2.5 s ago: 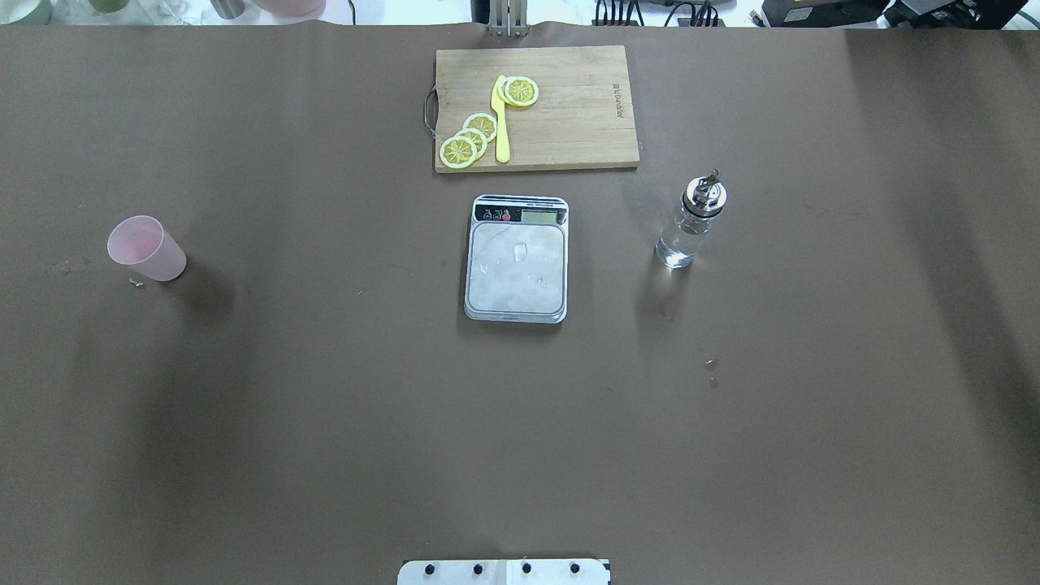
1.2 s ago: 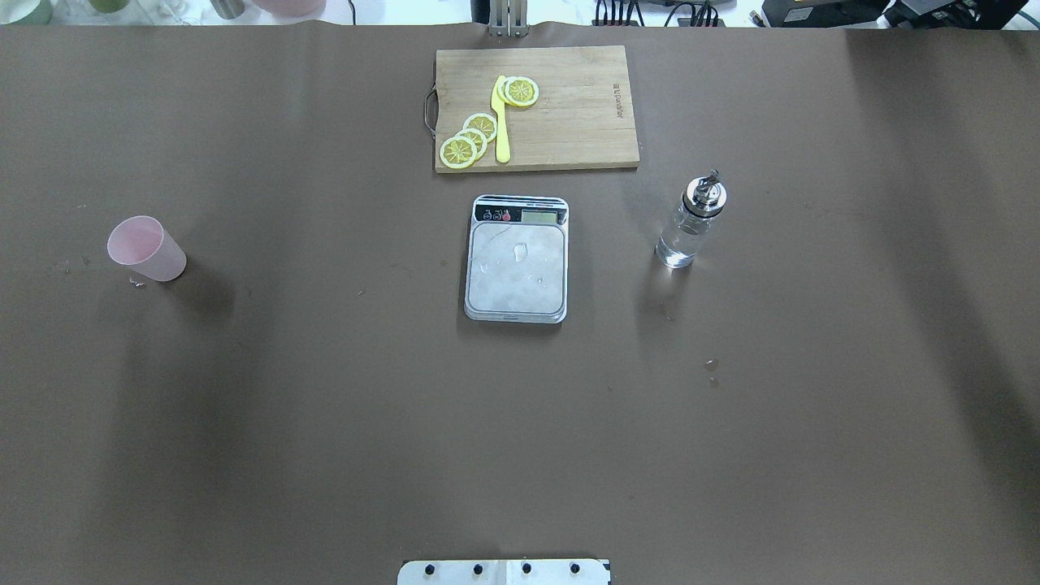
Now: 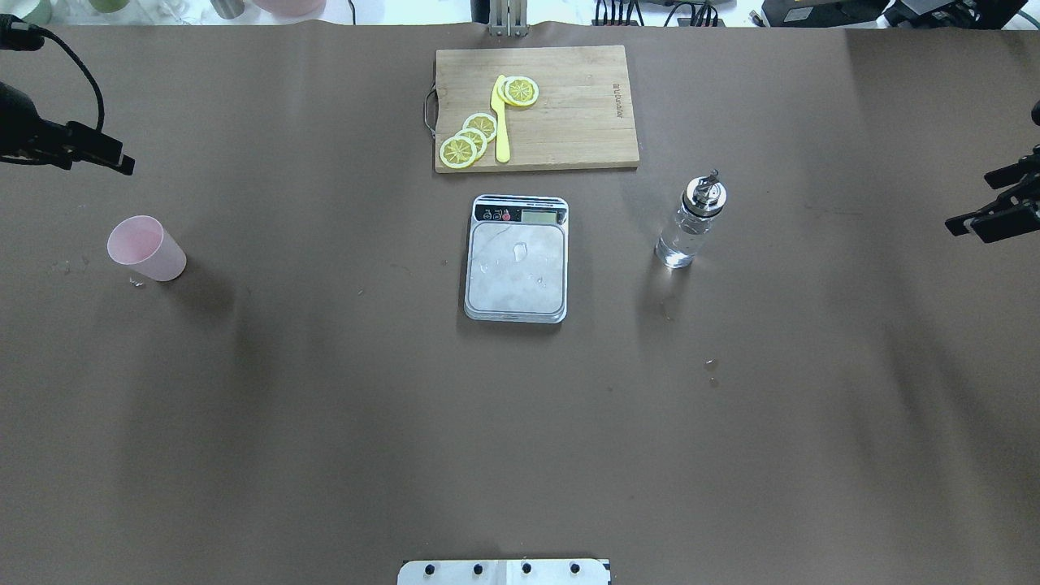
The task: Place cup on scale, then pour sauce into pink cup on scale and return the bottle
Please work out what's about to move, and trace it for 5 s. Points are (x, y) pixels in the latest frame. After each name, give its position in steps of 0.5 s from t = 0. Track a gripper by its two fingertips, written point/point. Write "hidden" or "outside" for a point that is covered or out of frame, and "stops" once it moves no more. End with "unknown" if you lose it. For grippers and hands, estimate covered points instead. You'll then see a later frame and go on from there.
robot's left gripper: (72, 163)/(130, 169) (83, 185)/(137, 199) (77, 192)/(130, 207) (71, 195)/(123, 212) (74, 196)/(127, 213) (80, 201)/(131, 219) (92, 213)/(142, 232) (95, 217)/(144, 236) (97, 220)/(144, 238) stops
robot's right gripper: (945, 228)/(980, 185) (874, 230)/(905, 185) (812, 251)/(840, 206) (776, 263)/(804, 218) (758, 270)/(786, 225) (735, 282)/(763, 236) (709, 279)/(737, 234) (698, 272)/(727, 228) (689, 264)/(719, 220) (690, 252)/(721, 210) (681, 245)/(713, 203)

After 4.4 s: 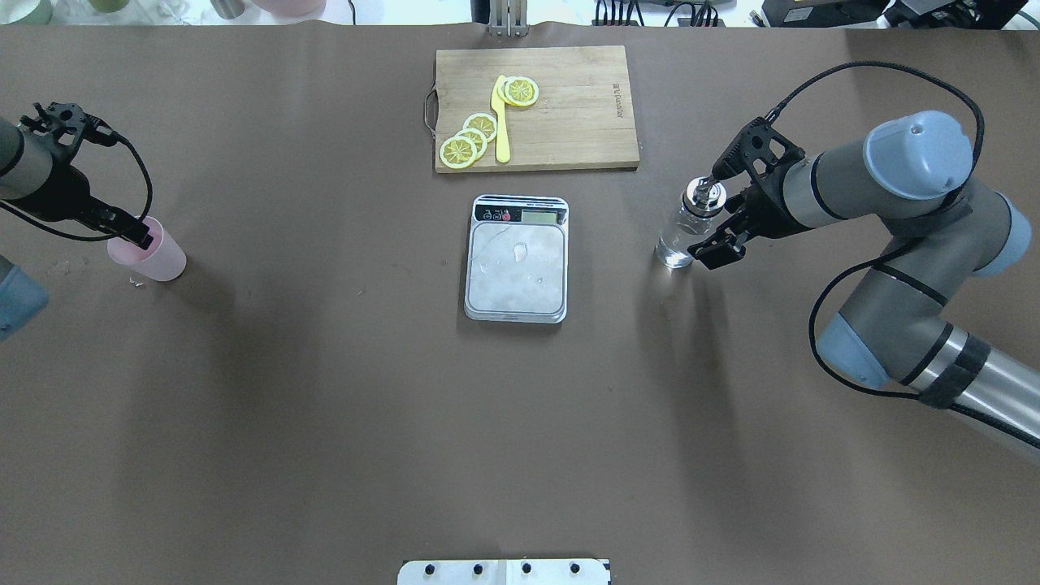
pink cup: (146, 249) (146, 249) (147, 249) (147, 249) (154, 245) (168, 237) (209, 219) (283, 196) (383, 231) (440, 243) (478, 243)
glass bottle with metal spout: (689, 223) (689, 223) (688, 221) (688, 220) (687, 218) (686, 216) (681, 207) (671, 190) (670, 170) (665, 159) (659, 152)
robot's left gripper: (100, 223)/(147, 242) (101, 225)/(148, 243) (106, 229)/(149, 246) (115, 233)/(149, 247) (134, 242)/(138, 244) (141, 239)/(144, 240) (188, 207)/(191, 208) (266, 194)/(269, 194) (368, 231)/(371, 231) (447, 260)/(450, 260) (490, 246)/(493, 246)
robot's right gripper: (690, 254)/(721, 211) (682, 246)/(714, 204) (675, 242)/(708, 200) (675, 241)/(707, 200) (676, 236)/(699, 207) (678, 235)/(701, 208) (667, 222)/(692, 197) (658, 204)/(685, 180) (656, 187)/(686, 159) (645, 176)/(677, 145) (639, 168)/(672, 136)

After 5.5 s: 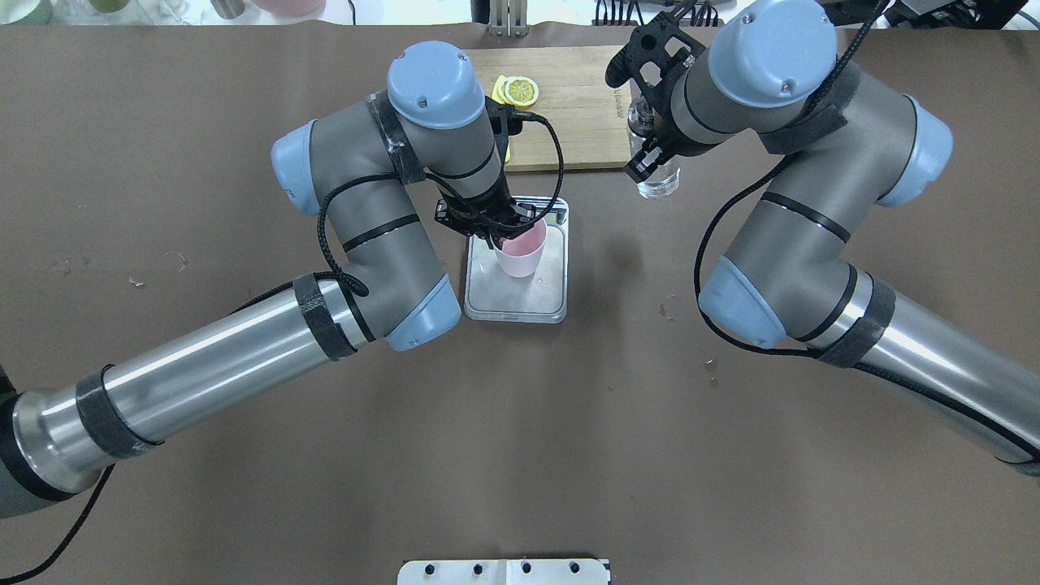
robot's left gripper: (494, 240)/(497, 241) (492, 241)/(497, 241) (474, 227)/(529, 231) (436, 207)/(497, 209) (361, 172)/(421, 172) (284, 156)/(341, 160) (203, 160)/(259, 168) (120, 145)/(176, 154) (64, 152)/(121, 163) (5, 167)/(63, 176) outside
robot's right gripper: (637, 166)/(669, 134) (635, 166)/(668, 133) (637, 165)/(670, 132) (642, 164)/(675, 129) (637, 164)/(669, 127) (633, 172)/(664, 133) (641, 170)/(671, 130) (631, 181)/(657, 139) (623, 180)/(646, 138) stops

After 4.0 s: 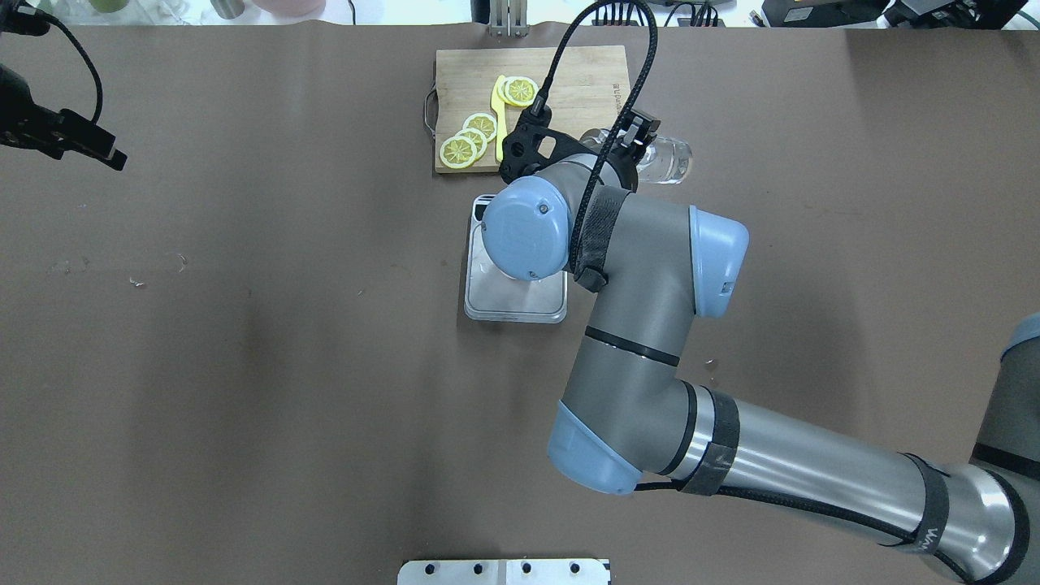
robot's left gripper: (63, 153)/(120, 164) (3, 167)/(60, 176) outside outside outside outside outside stops
robot's right gripper: (623, 180)/(645, 138) (622, 181)/(641, 139) (621, 181)/(639, 139) (622, 176)/(637, 134) (622, 175)/(635, 133) (615, 190)/(623, 149) (616, 191)/(622, 150) (622, 183)/(626, 143) (628, 178)/(630, 139) (629, 178)/(631, 140) (623, 187)/(622, 149)

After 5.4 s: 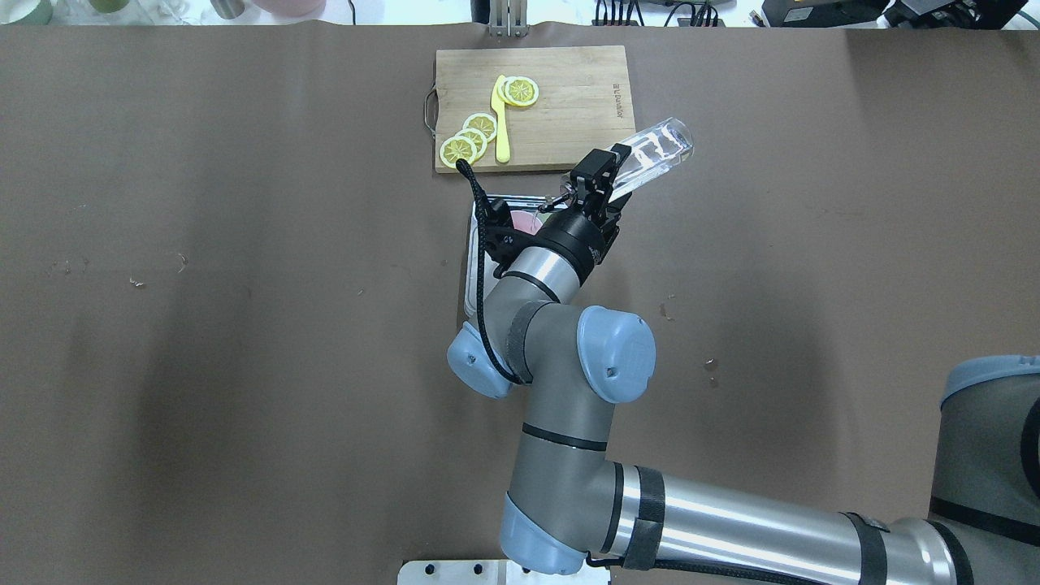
glass bottle with metal spout: (627, 164) (628, 163) (630, 161) (630, 159) (626, 152) (624, 146) (629, 127) (630, 117) (630, 107) (624, 117) (611, 148)
robot's right gripper: (624, 188)/(623, 150) (626, 187)/(624, 149) (627, 185)/(626, 148) (626, 181)/(623, 144) (622, 174)/(618, 136) (621, 165)/(615, 127) (625, 150)/(618, 112) (630, 135)/(623, 97) (628, 130)/(621, 92) (620, 137)/(617, 99) (607, 173)/(616, 137)

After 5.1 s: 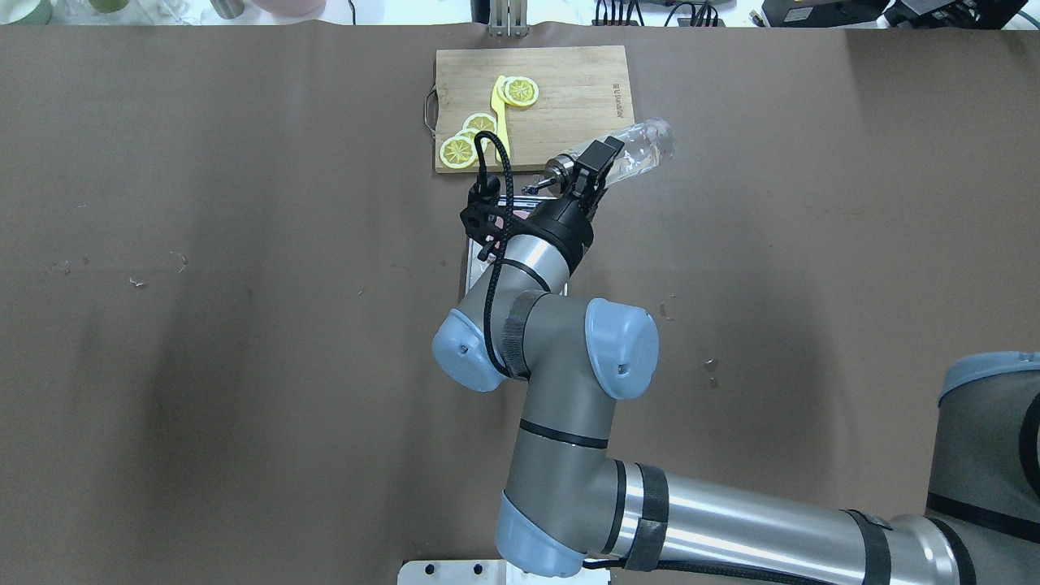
glass bottle with metal spout: (608, 156) (616, 145) hidden (728, 85) (782, 102) (822, 127) (837, 142) (864, 157) (880, 167) (869, 175) (858, 182)
robot's right gripper: (603, 180)/(615, 143) (607, 160)/(636, 123) (659, 116)/(699, 85) (725, 100)/(769, 78) (766, 117)/(807, 104) (798, 138)/(837, 126) (818, 156)/(856, 144) (844, 169)/(883, 157) (860, 180)/(900, 168) (848, 187)/(888, 175) (837, 192)/(876, 178)

